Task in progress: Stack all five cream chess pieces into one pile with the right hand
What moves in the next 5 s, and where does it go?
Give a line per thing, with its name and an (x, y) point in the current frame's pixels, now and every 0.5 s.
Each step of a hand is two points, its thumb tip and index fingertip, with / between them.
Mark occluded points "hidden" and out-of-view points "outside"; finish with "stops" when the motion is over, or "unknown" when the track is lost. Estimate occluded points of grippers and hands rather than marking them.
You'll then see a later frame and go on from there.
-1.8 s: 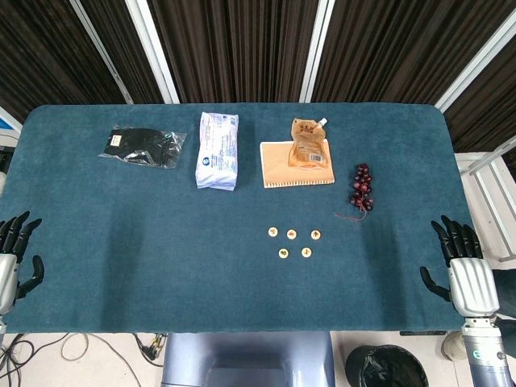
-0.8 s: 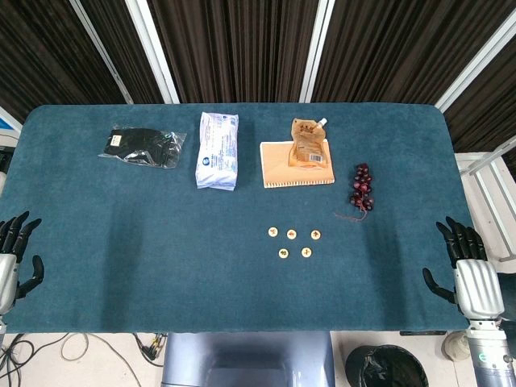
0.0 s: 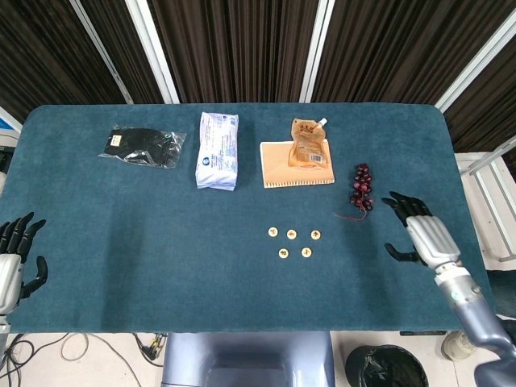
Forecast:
cream chess piece: (315, 235) (315, 235) (315, 235) (315, 235) (315, 235) (315, 235) (315, 235) (315, 236) (315, 237) (309, 234) (299, 231)
right robot hand: (386, 244)/(382, 199) (345, 236)/(336, 201) (328, 239)/(320, 214) (324, 242)/(317, 222) (319, 242)/(315, 226) (318, 242)/(315, 229) (318, 241)/(315, 230) (317, 242)/(314, 231) (316, 243)/(314, 232) (310, 240)/(307, 229) (301, 237)/(297, 226)

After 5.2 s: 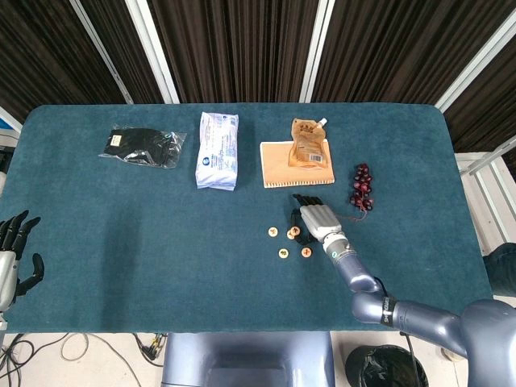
right robot hand: (297, 237)/(293, 226) (295, 239)/(292, 227) (294, 239)/(291, 229) (293, 239)/(290, 229) (293, 240)/(289, 228) (289, 242)/(284, 226) (282, 241)/(276, 224) (278, 239)/(272, 225) (276, 238)/(271, 226) (276, 240)/(272, 229) (276, 241)/(272, 230)

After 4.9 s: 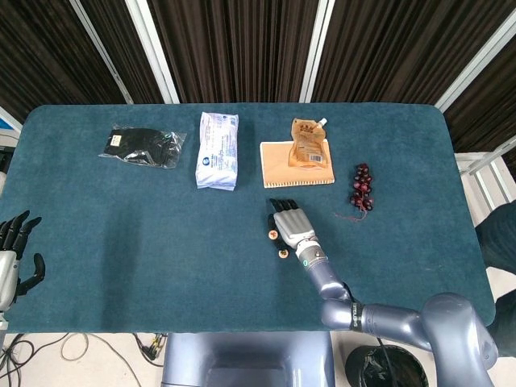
cream chess piece: (273, 235) (273, 235) (273, 235) (273, 236) (272, 229) (285, 226) (289, 230) stops
right robot hand: (276, 241)/(272, 230) (275, 241)/(272, 230) (275, 242)/(272, 231) (274, 242)/(271, 231) (272, 235)/(270, 224) (285, 232)/(282, 221) (289, 236)/(286, 225) (293, 238)/(290, 226) (293, 238)/(290, 227) (293, 238)/(289, 227) (290, 238)/(285, 221)

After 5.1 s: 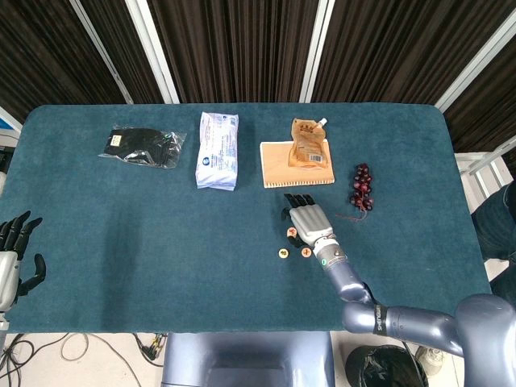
right robot hand: (289, 238)/(284, 219) (292, 252)/(283, 231) (293, 260)/(282, 239) (287, 263)/(275, 243) (284, 262)/(272, 242) (286, 261)/(276, 243) (287, 259)/(279, 245) (288, 259)/(282, 247) (288, 259)/(283, 249) stops

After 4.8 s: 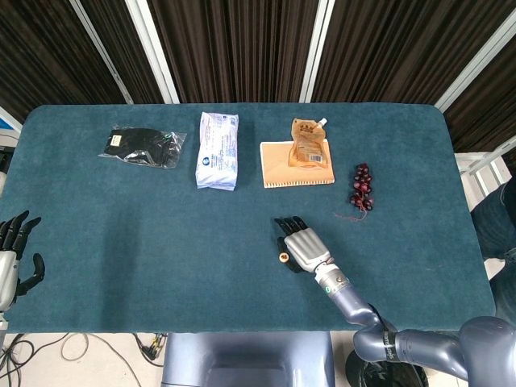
cream chess piece: (284, 257) (284, 259) (286, 246) (294, 231) stops
right robot hand: (287, 263)/(282, 252) (287, 264)/(282, 253) (289, 251)/(285, 239) (298, 236)/(293, 225) (297, 235)/(293, 224) (296, 235)/(292, 224) (296, 237)/(292, 226) (295, 237)/(291, 226) (294, 237)/(290, 225) (300, 236)/(294, 219) (310, 243)/(304, 223)

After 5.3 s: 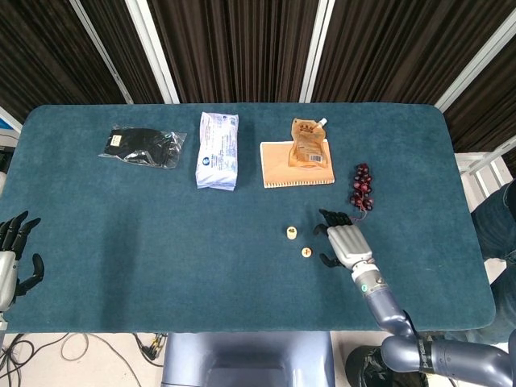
cream chess piece: (306, 252) (306, 252) (306, 252) (306, 252) (306, 253) (306, 254) (306, 255) (304, 253) (305, 240) (298, 226) (292, 229)
right robot hand: (321, 255)/(315, 234) (317, 261)/(312, 239) (313, 261)/(310, 242) (310, 261)/(307, 246) (308, 260)/(306, 247) (309, 260)/(307, 249) (308, 261)/(306, 249) (307, 259)/(305, 248) (307, 246)/(306, 235) (299, 231)/(298, 221) (294, 235)/(293, 223)

